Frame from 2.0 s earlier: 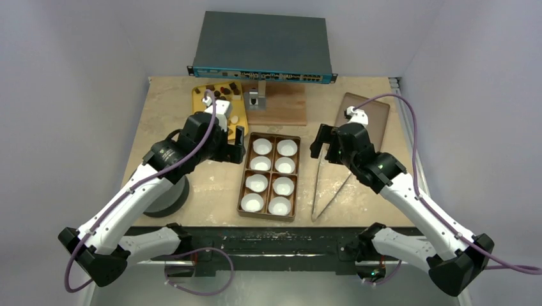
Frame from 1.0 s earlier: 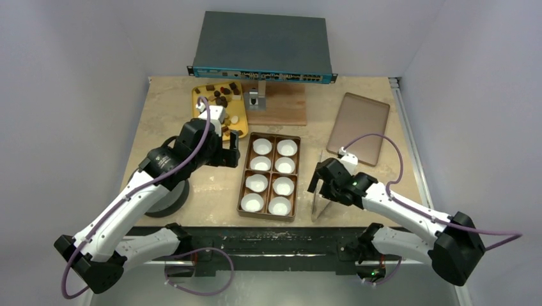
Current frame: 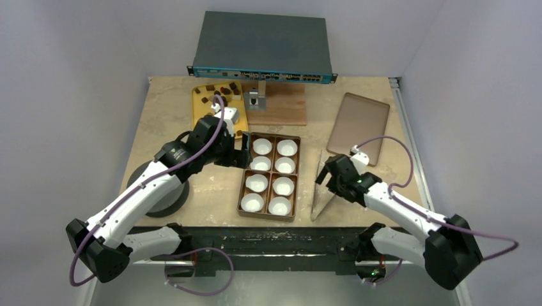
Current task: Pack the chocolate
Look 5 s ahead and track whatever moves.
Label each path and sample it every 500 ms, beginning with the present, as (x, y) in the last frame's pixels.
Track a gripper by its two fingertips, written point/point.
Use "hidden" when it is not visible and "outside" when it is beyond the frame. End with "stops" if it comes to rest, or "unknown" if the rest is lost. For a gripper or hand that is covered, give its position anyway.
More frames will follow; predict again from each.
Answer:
metal tongs: (327, 183) (327, 183) (328, 182) (316, 159) (282, 129) (273, 121) (274, 119) (277, 113) (268, 101) (259, 92) (262, 91)
robot's left gripper: (226, 154)/(252, 159) (230, 155)/(255, 160) (231, 156)/(256, 161) (235, 151)/(257, 156) (247, 132)/(258, 146) (248, 127)/(257, 146) (255, 132)/(256, 153) (255, 128)/(251, 153) (256, 126)/(255, 149) (257, 121)/(259, 138) (258, 117)/(260, 130)
robot's right gripper: (320, 179)/(343, 192) (343, 178)/(355, 187) (347, 178)/(348, 179) (343, 146)/(344, 147) (297, 103)/(297, 103) (275, 100)/(275, 99) (269, 92)/(269, 91) (270, 91)/(269, 90) (265, 73)/(264, 73) (257, 68)/(257, 68) (262, 68)/(262, 68)

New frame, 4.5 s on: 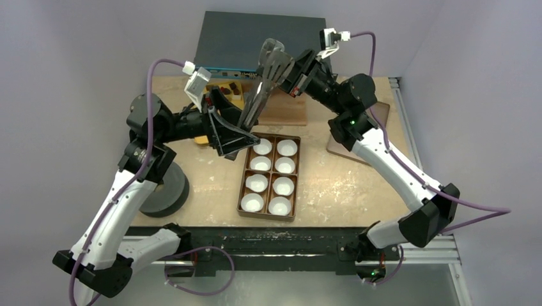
metal tongs: (259, 92) (262, 91) (265, 92) (264, 99) (247, 110) (224, 139) (217, 143) (218, 139) stops
robot's left gripper: (257, 120)/(259, 137) (258, 117)/(260, 130) (258, 117)/(259, 128) (258, 123)/(260, 128) (246, 131)/(250, 135) (218, 155)/(227, 156) (206, 160)/(217, 161) (211, 149)/(222, 150) (212, 149)/(223, 150) stops
robot's right gripper: (257, 69)/(257, 69) (262, 68)/(262, 68) (269, 66)/(269, 66) (268, 69)/(266, 68) (283, 72)/(296, 81) (293, 99)/(312, 108) (296, 107)/(317, 114) (298, 119)/(321, 124) (299, 121)/(322, 126) stops

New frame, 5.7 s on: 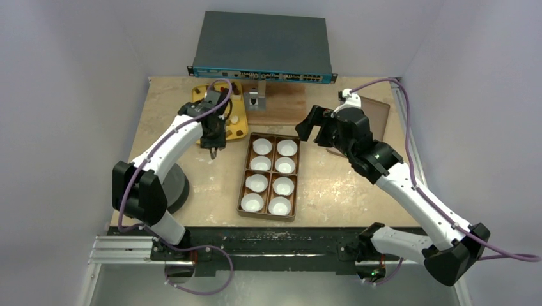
metal tongs: (218, 136) (217, 139) (240, 150) (249, 154) (252, 156) (247, 150) (232, 139) (229, 136) (228, 134) stops
robot's left gripper: (212, 148)/(220, 148) (212, 154)/(220, 154) (233, 164)/(241, 165) (243, 164)/(251, 166) (243, 164)/(252, 167) (241, 161)/(251, 164) (222, 151)/(233, 152) (218, 150)/(228, 151) (223, 146)/(231, 147) stops

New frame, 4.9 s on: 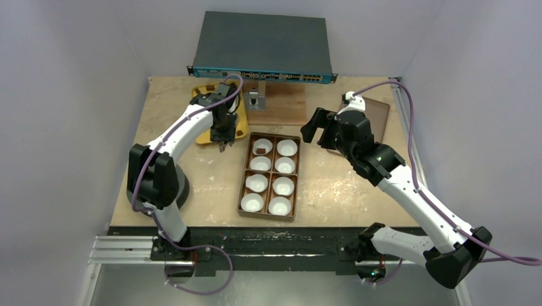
metal tongs: (228, 130) (229, 129) (229, 129) (227, 127) (227, 132) (246, 144) (264, 153) (270, 155) (275, 156) (262, 148) (240, 139)
robot's left gripper: (223, 144)/(231, 144) (224, 142)/(232, 142) (224, 142)/(231, 142) (223, 140)/(229, 141) (218, 146)/(225, 147) (234, 156)/(241, 157) (260, 167)/(267, 170) (267, 166)/(273, 169) (264, 165)/(273, 169) (257, 157)/(266, 160) (227, 150)/(236, 152)

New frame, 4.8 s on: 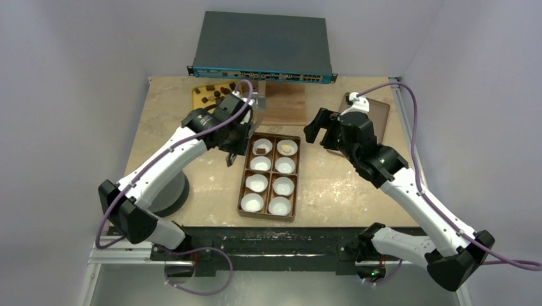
metal tongs: (244, 139) (235, 139) (233, 138) (233, 138) (233, 140) (232, 140) (230, 136) stops
robot's left gripper: (237, 150)/(245, 152) (225, 150)/(233, 152) (224, 149)/(232, 151) (225, 150)/(233, 151) (225, 153)/(232, 154) (225, 153)/(231, 154) stops

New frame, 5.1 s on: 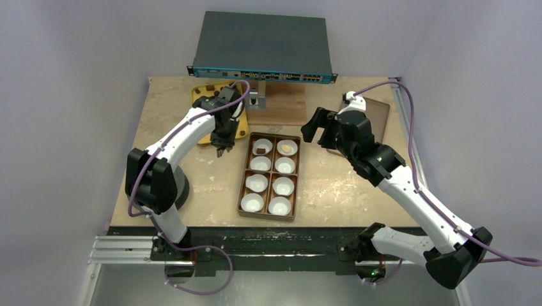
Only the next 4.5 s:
metal tongs: (229, 136) (231, 136) (232, 135) (232, 136) (232, 138) (234, 142) (235, 146) (241, 158) (248, 171) (249, 173)
round caramel chocolate: (242, 132) (242, 132) (242, 132) hidden hidden hidden (251, 130) (253, 134) hidden hidden
robot's left gripper: (223, 149)/(228, 150) (222, 148)/(229, 150) (224, 148)/(232, 150) (226, 149)/(234, 151) (225, 149)/(231, 150) (220, 146)/(226, 147) (223, 151)/(229, 152) (233, 175)/(238, 177) (239, 186)/(245, 188) (239, 184)/(245, 187)

